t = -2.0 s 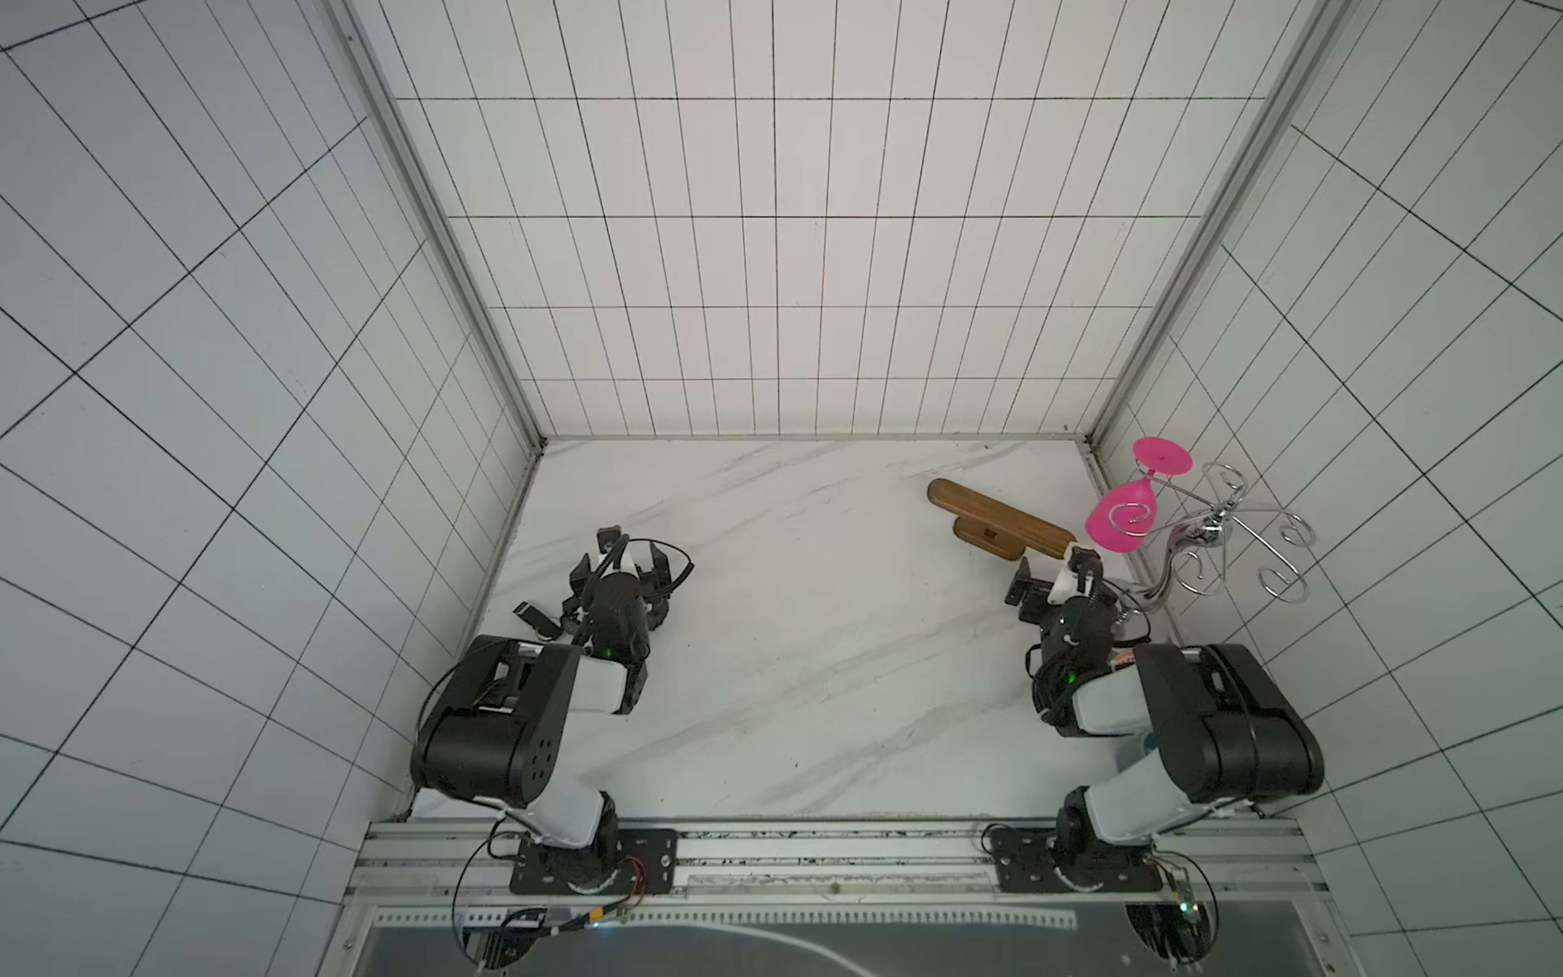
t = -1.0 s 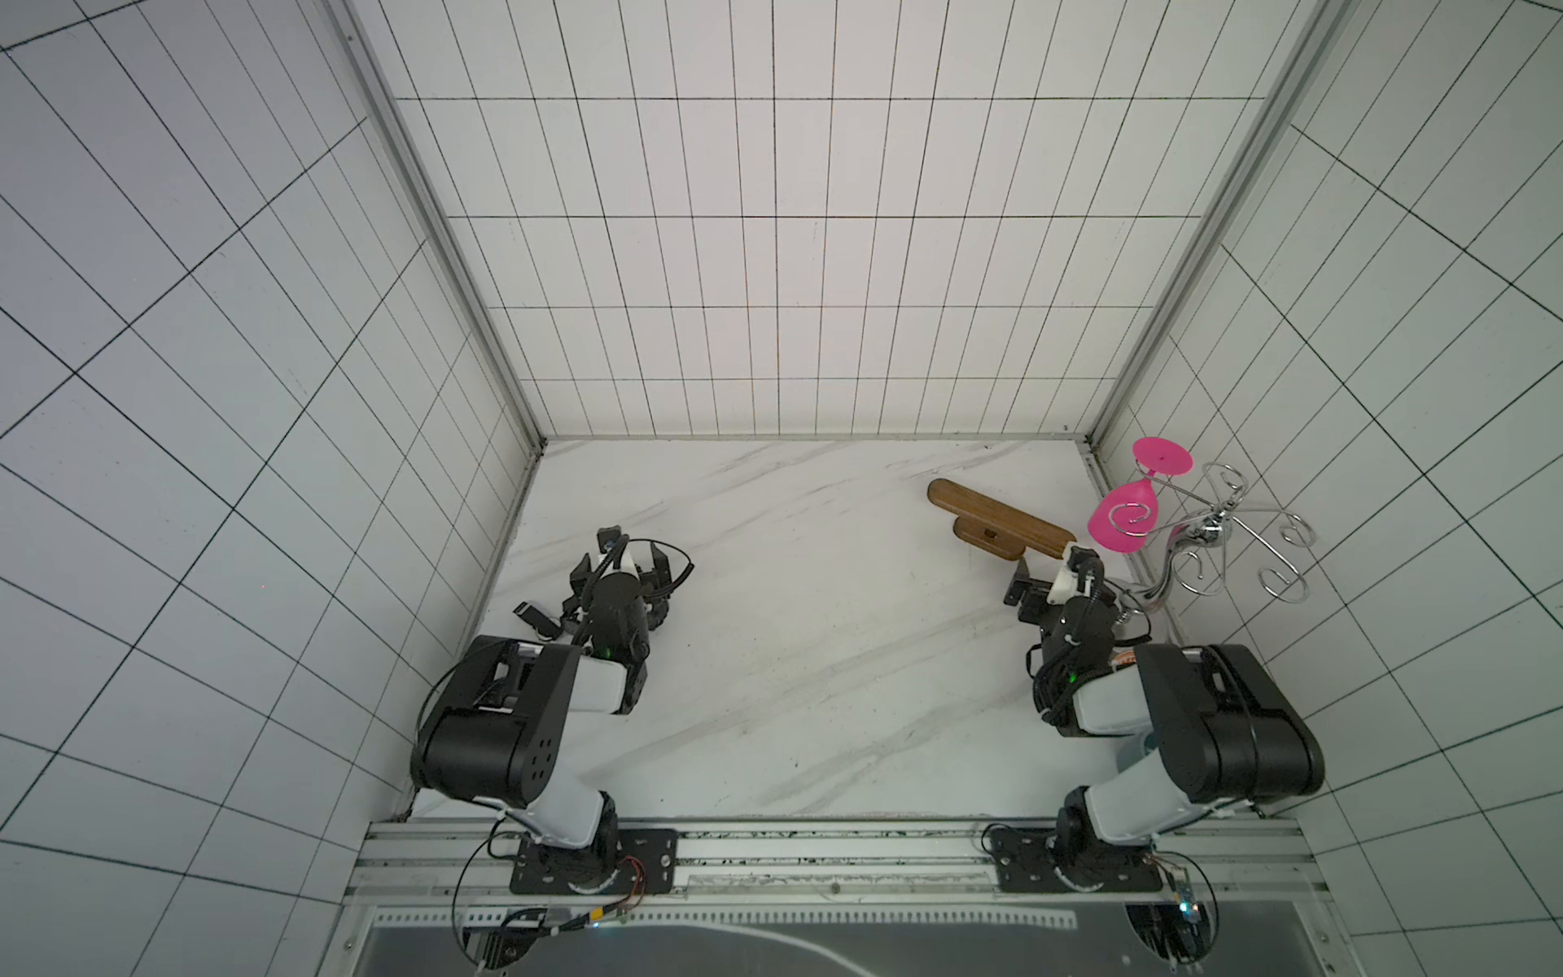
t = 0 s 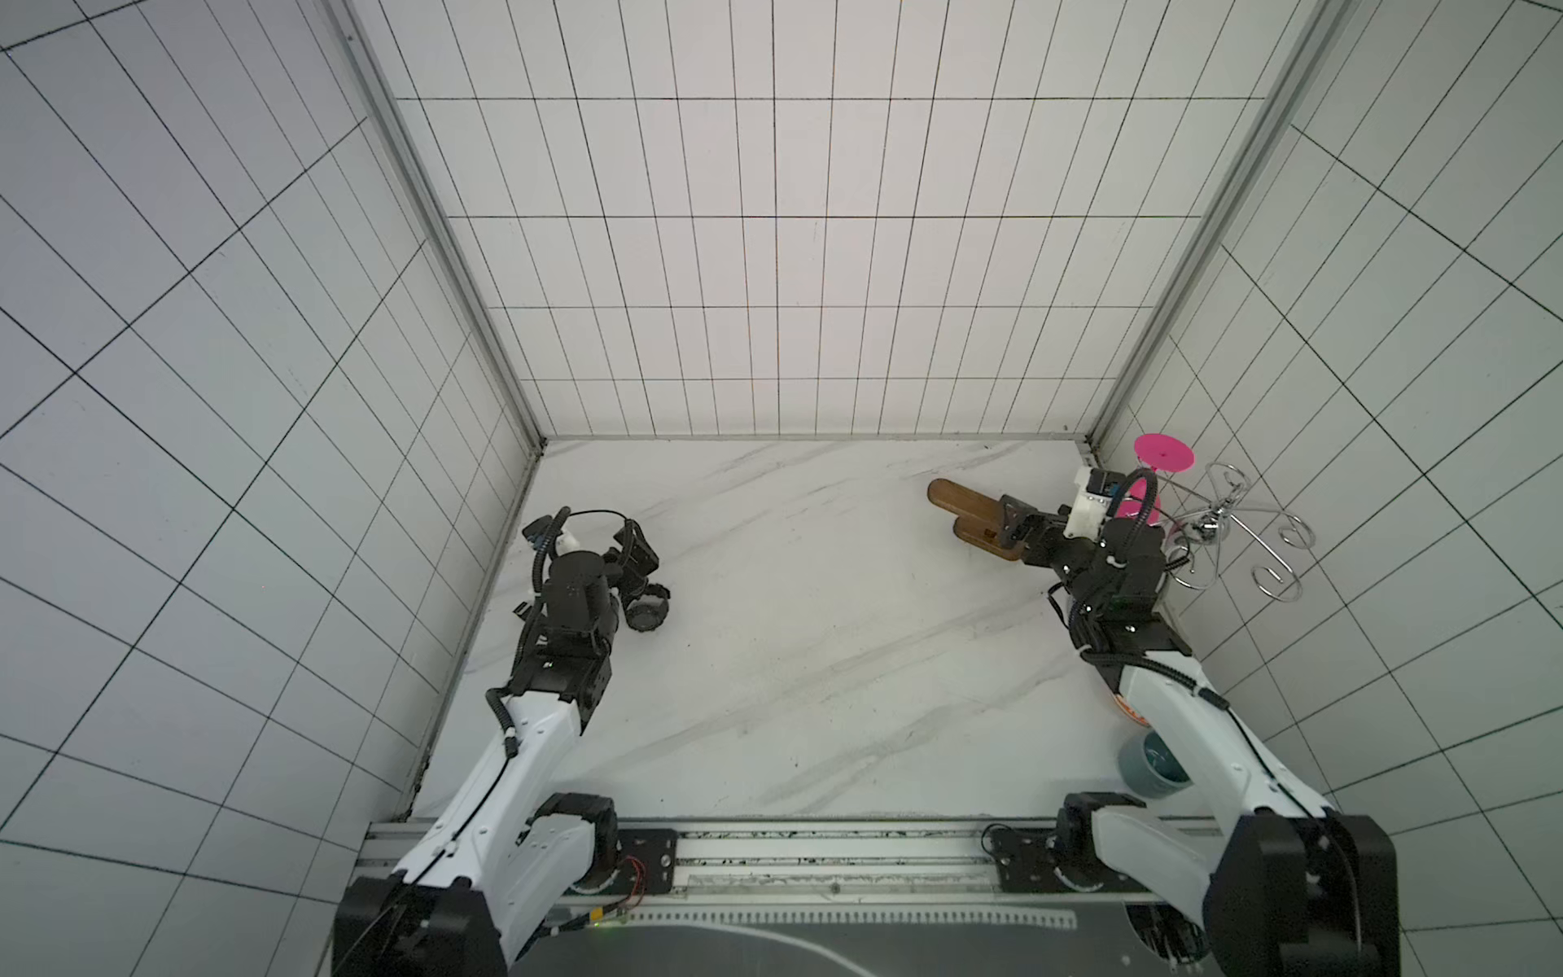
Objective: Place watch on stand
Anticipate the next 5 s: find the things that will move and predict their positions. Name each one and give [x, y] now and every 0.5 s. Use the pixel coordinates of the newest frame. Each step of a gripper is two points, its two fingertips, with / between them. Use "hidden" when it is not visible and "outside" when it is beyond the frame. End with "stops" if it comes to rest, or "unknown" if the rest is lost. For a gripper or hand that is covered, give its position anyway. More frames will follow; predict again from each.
wooden watch stand: [999, 520] [999, 520] [999, 520] [999, 520] [999, 520] [979, 527] [928, 534] [855, 559] [830, 601] stops
left gripper: [596, 537]/[633, 520] [660, 560]/[687, 547] [664, 562]/[691, 550] [664, 562]/[691, 550] [664, 562]/[691, 550] [663, 561]/[690, 549] [662, 560]/[689, 548] [662, 560]/[688, 549] [657, 557]/[681, 547] [659, 554]/[684, 542] [694, 554]/[718, 550]
right gripper: [1004, 498]/[1050, 513] [987, 486]/[1009, 501] [961, 486]/[981, 509] [968, 501]/[974, 527] [972, 501]/[970, 525] [964, 503]/[958, 527] [922, 511]/[915, 533] [855, 543]/[844, 565] [830, 589]/[818, 611] [835, 598]/[823, 620] [840, 608]/[830, 640]

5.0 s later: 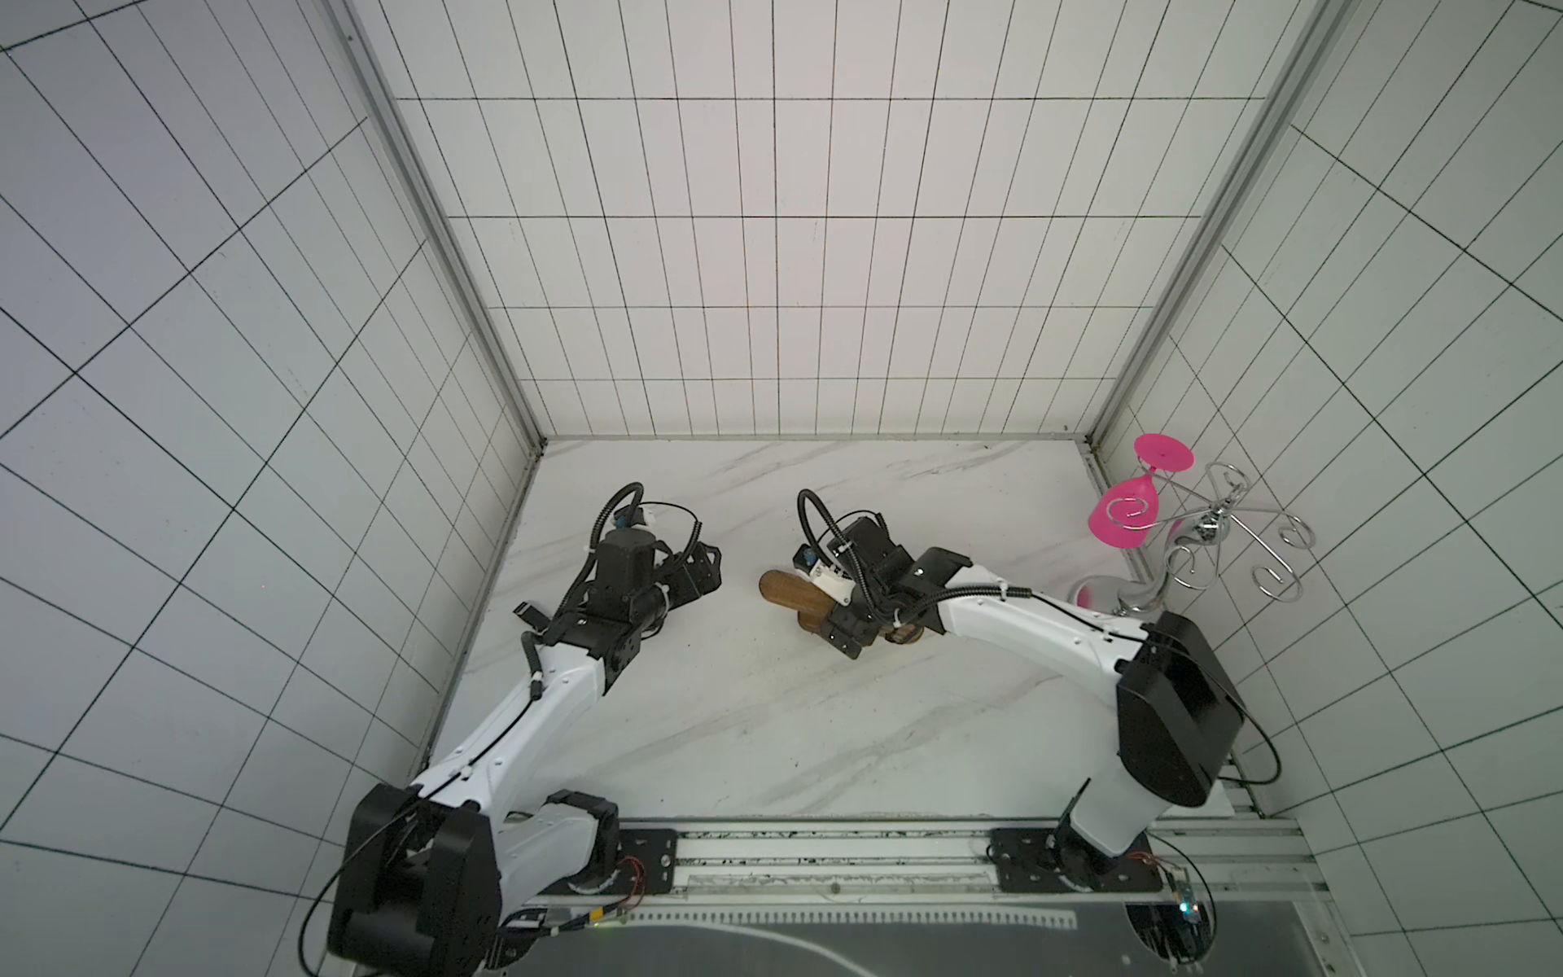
black wristwatch: hidden hidden [625, 584] [625, 584] hidden [625, 584] [628, 586] [638, 600] [651, 608] [661, 601] [698, 569]
black wristwatch: [647, 608] hidden hidden hidden [647, 608] [647, 608] [652, 610] [669, 619] [688, 621] stops
left gripper: [694, 554]/[718, 550] [757, 552]/[771, 574] [778, 573]/[784, 600] [745, 573]/[756, 594] [637, 562]/[672, 566] [623, 572]/[662, 564] [630, 581]/[666, 578] [640, 595]/[673, 593] [654, 601]/[677, 602] [664, 597]/[680, 600] [694, 566]/[708, 573]
right gripper: [840, 608]/[830, 640] [874, 622]/[865, 653] [885, 614]/[878, 643] [889, 609]/[885, 639] [898, 604]/[902, 635] [894, 611]/[887, 625] [892, 611]/[884, 625] [888, 611]/[881, 623] stops

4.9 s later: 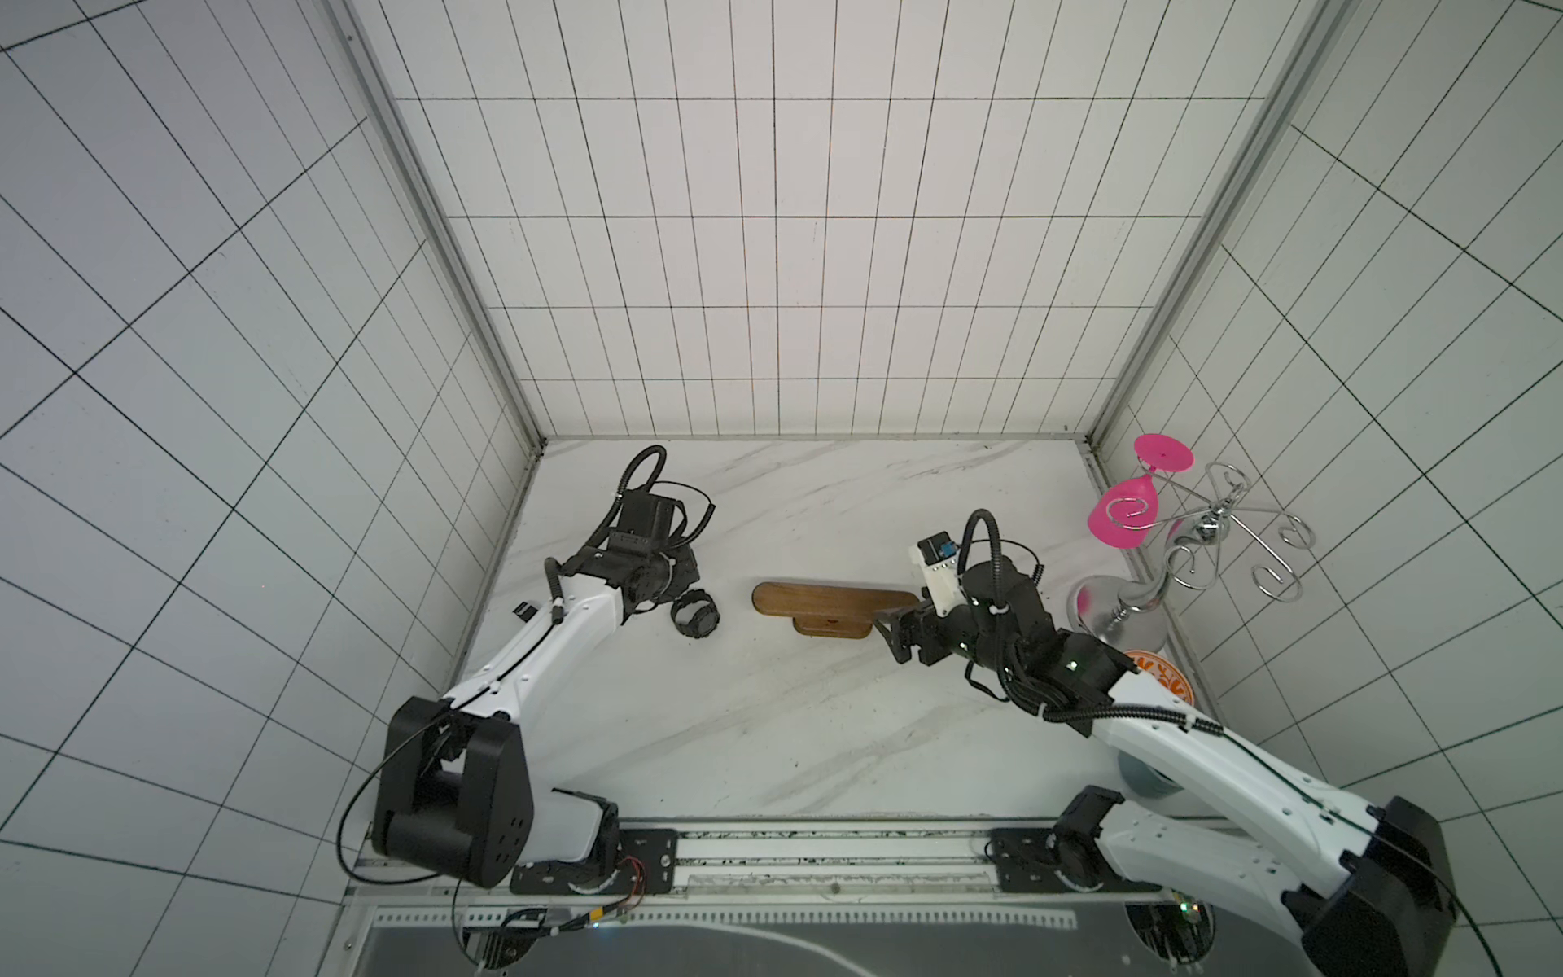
black wristwatch: [676, 574] [786, 550] [823, 569] [849, 576] [863, 578] [867, 580] [865, 585] [862, 590] [860, 596] [832, 575] [821, 572]
left gripper: [672, 572]/[686, 576] [784, 545]/[796, 557] [822, 564]/[829, 576] [848, 573]/[851, 584] [859, 575]/[860, 587] [827, 563]/[842, 583] [815, 560]/[835, 582] [834, 569]/[846, 588] [852, 579]/[857, 594] [826, 568]/[834, 580] [813, 569]/[823, 581]
right gripper: [884, 611]/[877, 623] [894, 572]/[860, 598] [885, 575]/[863, 595] [873, 581]/[860, 599] [870, 585]/[862, 602] [870, 586]/[862, 601] [869, 590]/[859, 605] [868, 595]/[858, 611] [867, 601]/[857, 618] [895, 575]/[864, 602] [901, 576]/[857, 608]

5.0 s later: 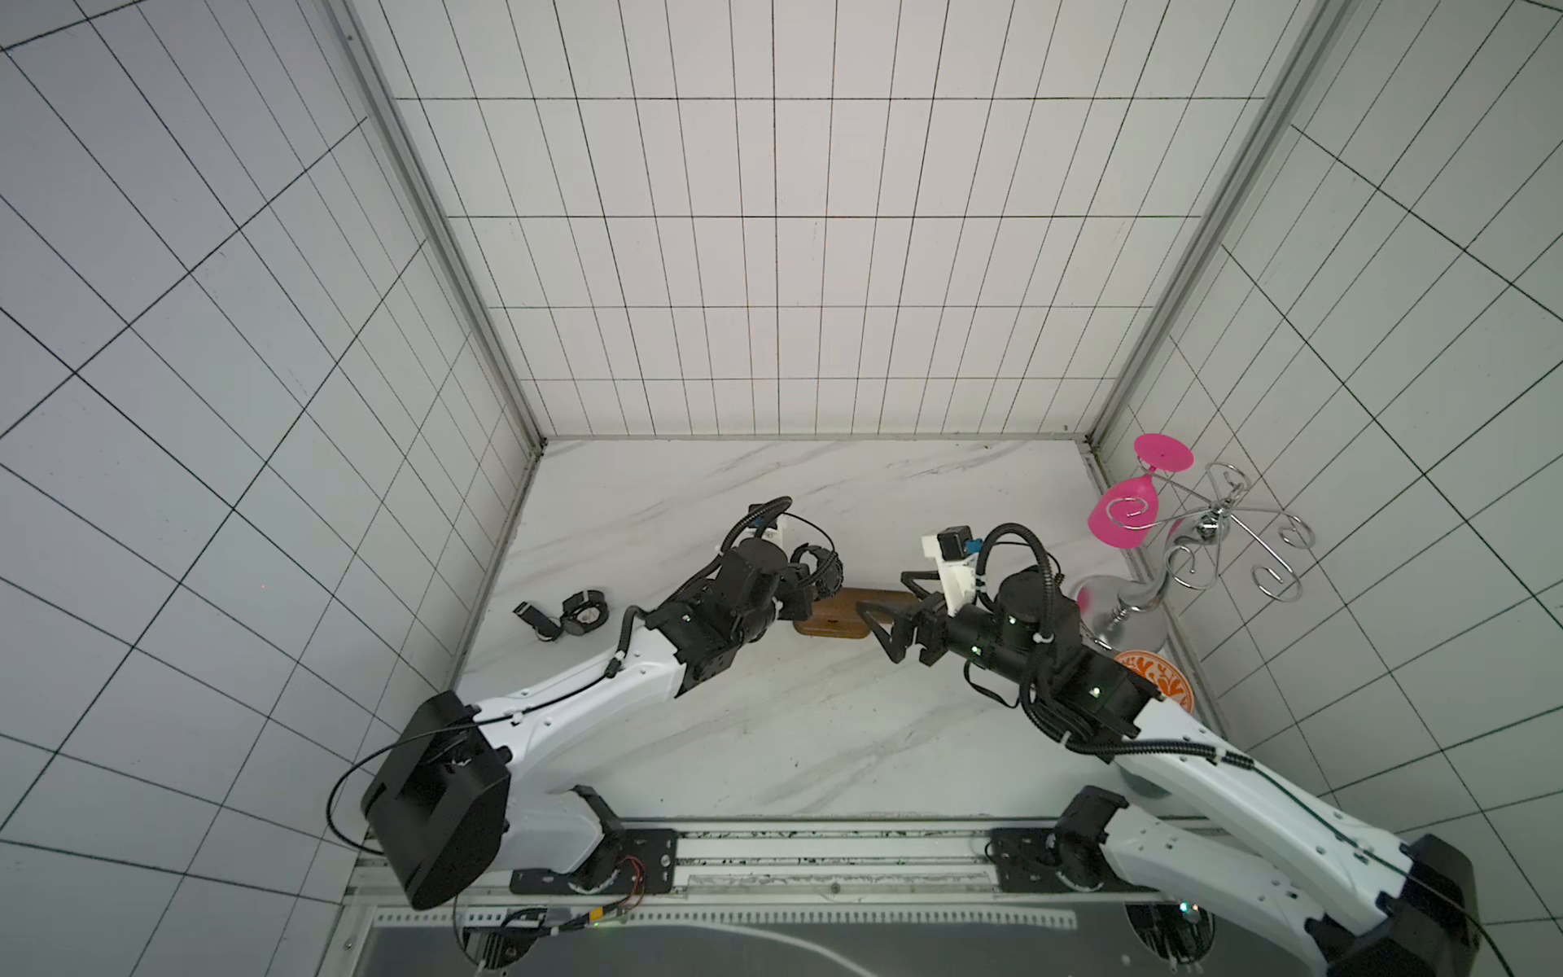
black wristwatch: [821, 572] [835, 586] [847, 594] [847, 594] [867, 591] [921, 589] [933, 601] [930, 604] [911, 606] [891, 606] [881, 606]
left gripper: [813, 569]/[823, 581] [828, 586]/[835, 598] [840, 594]/[845, 606] [840, 591]/[845, 608] [840, 584]/[857, 611] [752, 542]/[772, 557] [757, 560]/[773, 583] [775, 576]/[783, 603] [789, 588]/[791, 612] [802, 594]/[802, 618] [803, 593]/[804, 618]
right gripper: [901, 576]/[857, 608] [879, 586]/[843, 611] [864, 591]/[847, 611] [857, 598]/[847, 611] [874, 596]/[869, 606] [923, 591]/[918, 603] [932, 602]/[927, 614] [928, 604]/[923, 616] [912, 606]/[907, 618] [894, 606]/[886, 618] [883, 604]/[876, 618]

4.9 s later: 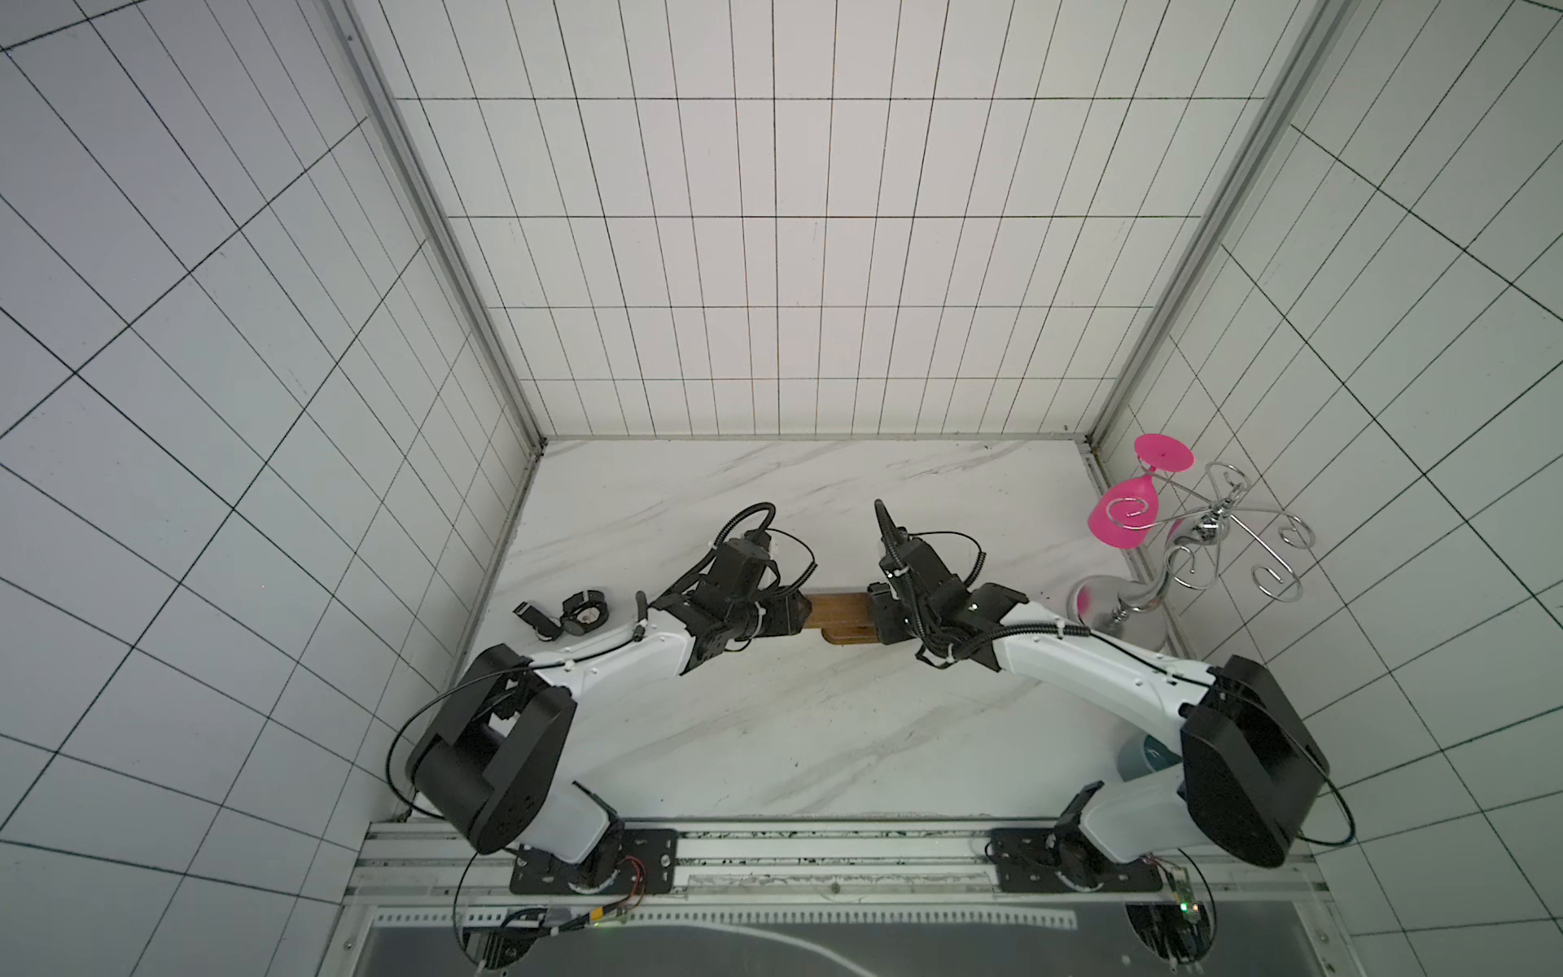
black wristwatch: hidden hidden [696, 616] [696, 616] [696, 616] [696, 616] [702, 604] [711, 579] [767, 593] [821, 606] [832, 602]
left gripper: [804, 594]/[804, 618] [801, 591]/[804, 618] [740, 567]/[755, 586] [662, 594]/[686, 591] [668, 606]/[692, 600] [677, 613]/[694, 607] [682, 603]/[694, 600] [684, 584]/[694, 589] [740, 598]/[748, 604] [794, 606]/[801, 613] [807, 602]/[812, 611]
right gripper: [884, 606]/[877, 618] [879, 598]/[872, 620] [887, 581]/[882, 611] [894, 572]/[901, 603] [894, 575]/[901, 606] [892, 578]/[900, 608] [893, 582]/[893, 608] [896, 581]/[891, 603] [882, 588]/[870, 609] [850, 603]/[838, 623] [844, 607]/[827, 625]

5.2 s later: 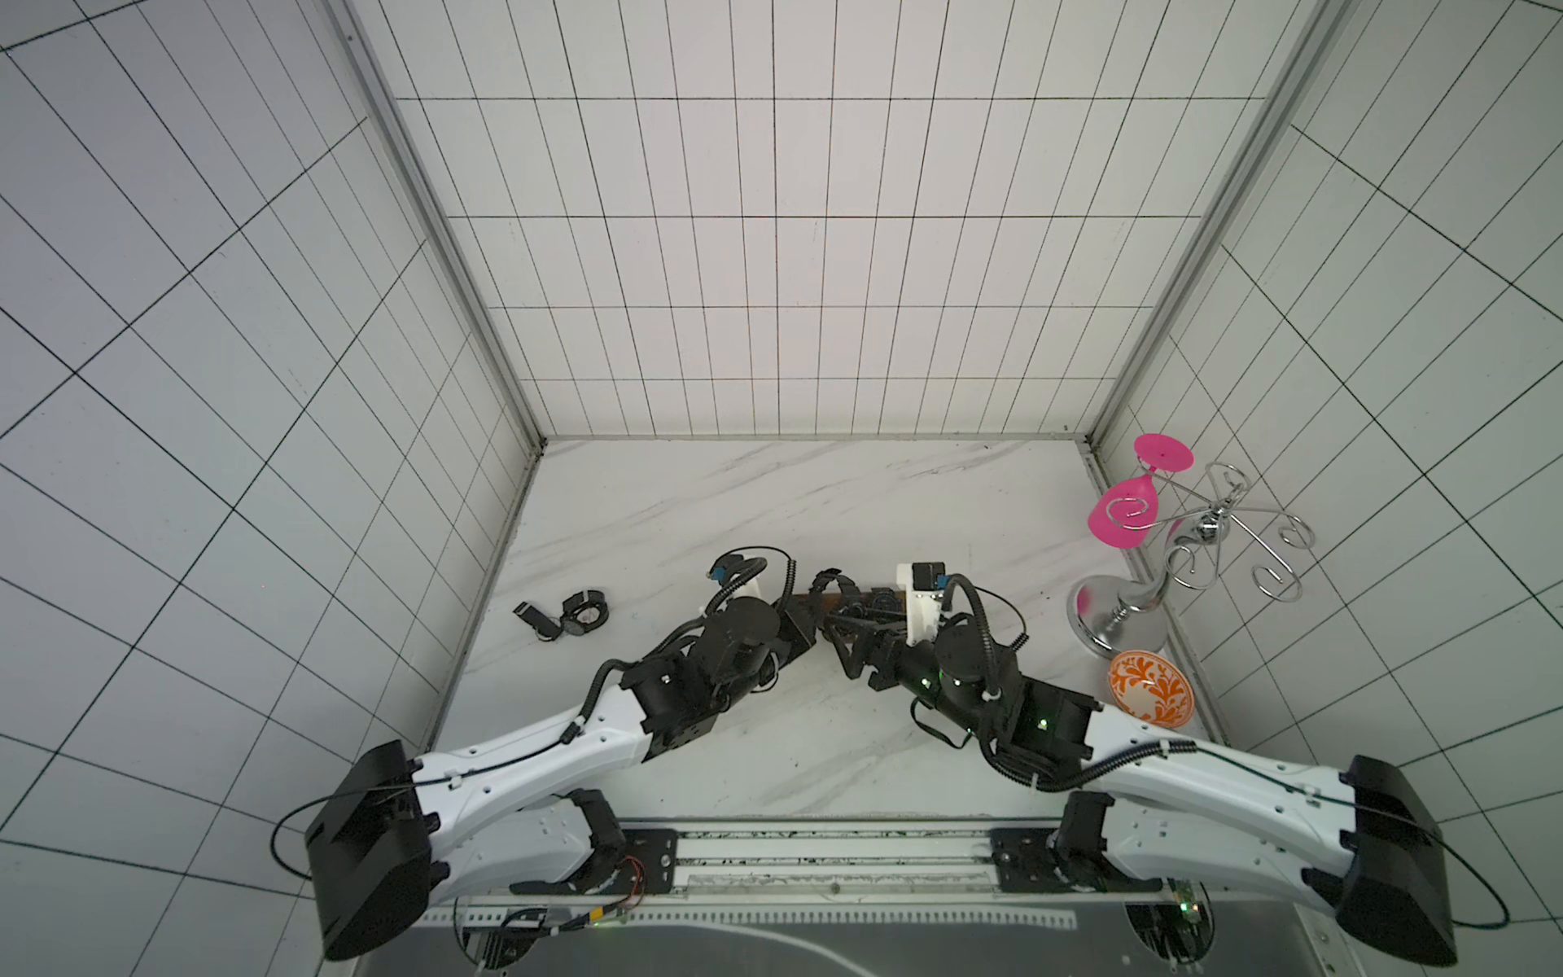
black wristwatch: [835, 601] [835, 601] [835, 601] [899, 580] [951, 583] [969, 593] [966, 600] [959, 604] [950, 607] [939, 610] [926, 612]
left gripper: [811, 601]/[816, 611] [811, 601]/[816, 611] [809, 599]/[818, 613] [790, 580]/[809, 583] [755, 565]/[772, 574] [774, 583]/[787, 600] [788, 589]/[795, 611] [800, 592]/[802, 616] stops
right gripper: [843, 608]/[823, 625] [838, 611]/[825, 623] [838, 613]/[830, 623] [902, 593]/[894, 602] [949, 593]/[942, 603] [966, 602]/[959, 613] [963, 606]/[956, 618] [957, 609]/[950, 621] [949, 612]/[942, 624] [939, 613]/[932, 625] [929, 613]/[921, 625]

